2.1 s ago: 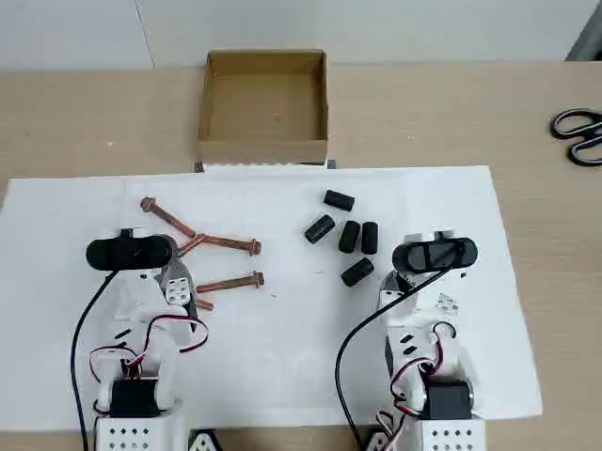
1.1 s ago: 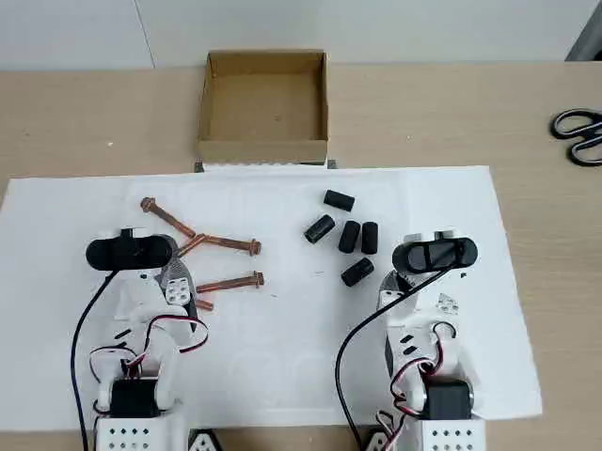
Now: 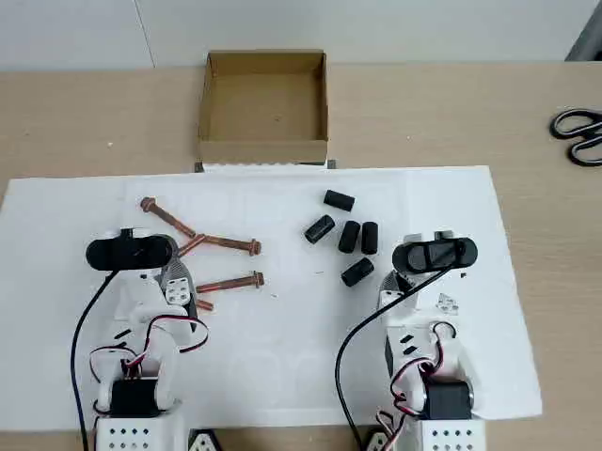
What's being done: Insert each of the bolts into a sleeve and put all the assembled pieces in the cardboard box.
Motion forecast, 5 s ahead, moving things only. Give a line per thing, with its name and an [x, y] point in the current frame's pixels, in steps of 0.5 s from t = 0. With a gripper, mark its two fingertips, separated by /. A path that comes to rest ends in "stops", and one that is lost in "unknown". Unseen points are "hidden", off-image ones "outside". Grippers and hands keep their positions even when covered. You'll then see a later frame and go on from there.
black cylindrical sleeve: [370, 238] [370, 238] [370, 238] [370, 238] [370, 238] [370, 238] [370, 238] [370, 238] [373, 239] [375, 240] [382, 223]
left gripper: [156, 237]/[167, 236] [158, 238]/[168, 237] [164, 241]/[174, 240] [158, 243]/[169, 242] [161, 245]/[171, 245] [165, 247]/[176, 247] [176, 249]/[186, 251] [179, 260]/[189, 262] [179, 260]/[189, 262] [180, 264]/[191, 266] [175, 252]/[185, 253]
right gripper: [405, 252]/[416, 250] [406, 251]/[420, 249] [408, 241]/[437, 239] [403, 220]/[435, 221] [380, 224]/[412, 227] [361, 229]/[392, 233] [358, 236]/[388, 240] [356, 237]/[386, 241] [360, 238]/[385, 241] [364, 237]/[385, 241] [372, 220]/[391, 223]

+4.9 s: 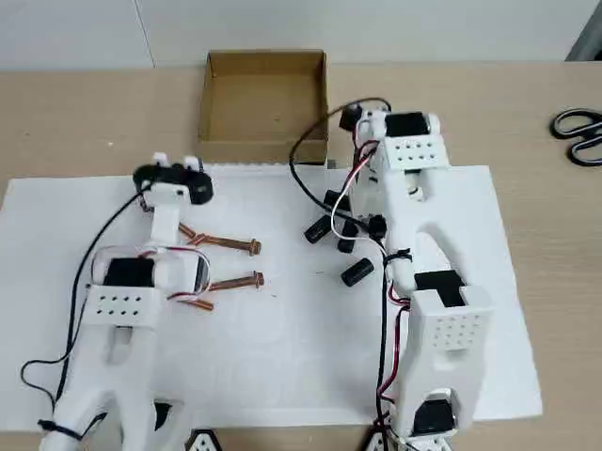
black cylindrical sleeve: [377, 225] [401, 215] [432, 252] [447, 263] stops
left gripper: [178, 260]/[188, 262] [165, 217]/[175, 217] [160, 202]/[170, 196] [154, 221]/[166, 214] [145, 222]/[176, 196] [145, 227]/[178, 199] [148, 234]/[177, 209] [150, 232]/[171, 215] [152, 228]/[165, 218] stops
right gripper: [367, 222]/[387, 225] [390, 210]/[411, 214] [422, 245]/[442, 252] [438, 256]/[458, 264] stops

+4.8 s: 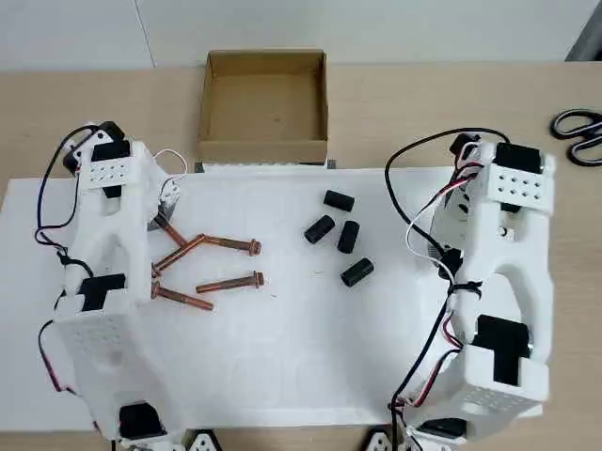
black cylindrical sleeve: [451, 264] [451, 264] [450, 266] [446, 273] [446, 273] [449, 262] [459, 245] [468, 259] [468, 281] hidden hidden
copper-coloured bolt: [165, 225] [164, 224] [163, 222] [163, 219] [163, 218] [163, 204] [171, 169] [168, 158] [150, 193] [173, 232] [231, 251]
left gripper: [152, 227]/[165, 217] [152, 225]/[165, 215] [150, 224]/[165, 214] [142, 226]/[165, 211] [145, 221]/[164, 208] [150, 200]/[163, 192] [159, 160]/[173, 153] [158, 146]/[175, 142] [139, 185]/[161, 180] [156, 223]/[179, 215] [209, 238]/[233, 231]
right gripper: [441, 257]/[461, 265] [441, 257]/[461, 265] [440, 259]/[460, 267] [436, 267]/[456, 274] [436, 267]/[456, 274] [439, 256]/[460, 263] [448, 241]/[471, 247] [456, 255]/[480, 257] [437, 274]/[462, 274] [374, 280]/[396, 274] [307, 294]/[328, 283]

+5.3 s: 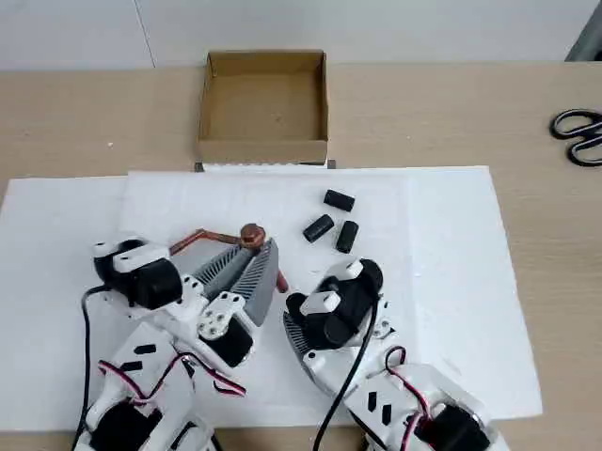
black cylindrical sleeve: hidden hidden hidden hidden hidden [301, 312] [344, 281] [373, 234] [347, 124] [302, 78] hidden
copper-coloured bolt: [266, 257] [280, 269] [289, 287] [295, 300] [298, 311] [300, 309] [343, 277] [373, 230] [347, 120] [302, 73] [287, 107]
left gripper: [246, 243]/[273, 239] [261, 251]/[286, 248] [276, 272]/[298, 272] [283, 286]/[307, 288] [273, 272]/[309, 288] [255, 253]/[277, 260] [205, 248]/[221, 250] [165, 244]/[176, 243] stops
right gripper: [288, 311]/[309, 300] [287, 312]/[309, 301] [289, 317]/[310, 305] [291, 316]/[312, 304] [290, 317]/[311, 305] [288, 311]/[310, 301] [332, 280]/[354, 272] [362, 234]/[383, 228] [336, 128]/[357, 122] [292, 82]/[312, 77] [279, 111]/[299, 106]

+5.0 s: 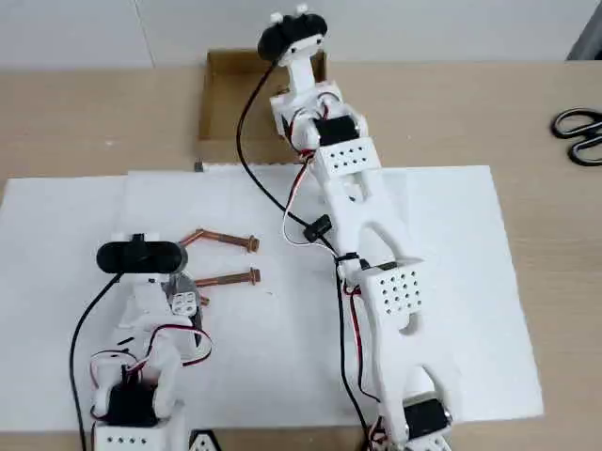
black cylindrical sleeve: hidden [339, 200] [339, 200] [339, 200] [339, 200] hidden hidden hidden hidden [420, 221] [467, 279]
left gripper: [169, 246]/[180, 245] [169, 246]/[180, 245] [169, 246]/[180, 245] [169, 246]/[180, 245] [169, 246]/[180, 245] [169, 246]/[180, 245] [169, 246]/[180, 245] [167, 246]/[178, 245] [166, 245]/[176, 244] [164, 244]/[174, 243] [154, 243]/[165, 242]
right gripper: [279, 111]/[299, 106] [282, 101]/[314, 94] [303, 146]/[328, 133] [329, 184]/[340, 162] [335, 199]/[344, 176] [336, 210]/[343, 188] [337, 210]/[343, 192] [361, 212]/[372, 201] [386, 213]/[401, 211] [410, 214]/[430, 221] [459, 271]/[478, 281]

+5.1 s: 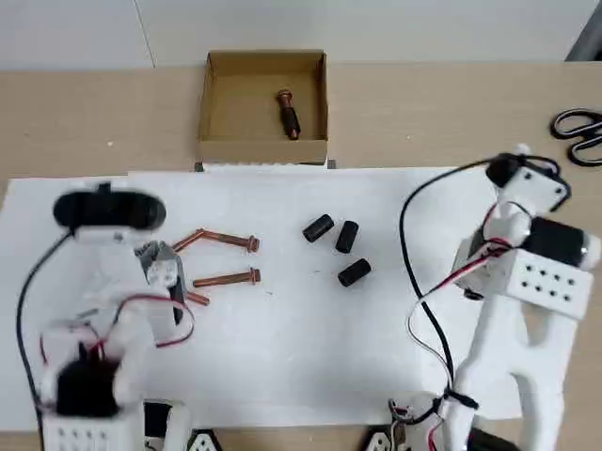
black cylindrical sleeve: [477, 290] [482, 301] [487, 312] [488, 317] [487, 318] [487, 318] [486, 313] [484, 306] hidden [438, 298] hidden
copper-coloured bolt: [229, 279] [229, 279] [229, 279] [229, 279] [229, 279] [229, 277] hidden hidden hidden [195, 207] [186, 247]
left gripper: [152, 242]/[163, 241] [172, 247]/[178, 255] [192, 252]/[193, 268] [212, 257]/[211, 278] [229, 263]/[228, 285] [237, 267]/[236, 283] [242, 258]/[242, 271] [245, 241]/[246, 254] [239, 204]/[251, 213] [182, 186]/[204, 192] [160, 229]/[184, 221]
right gripper: [468, 283]/[488, 293] [474, 293]/[493, 304] [479, 304]/[498, 315] [480, 309]/[499, 320] [479, 309]/[498, 320] [479, 309]/[498, 320] [478, 305]/[497, 316] [476, 298]/[495, 309] [458, 264]/[480, 271] [423, 287]/[450, 287] [365, 295]/[388, 287]

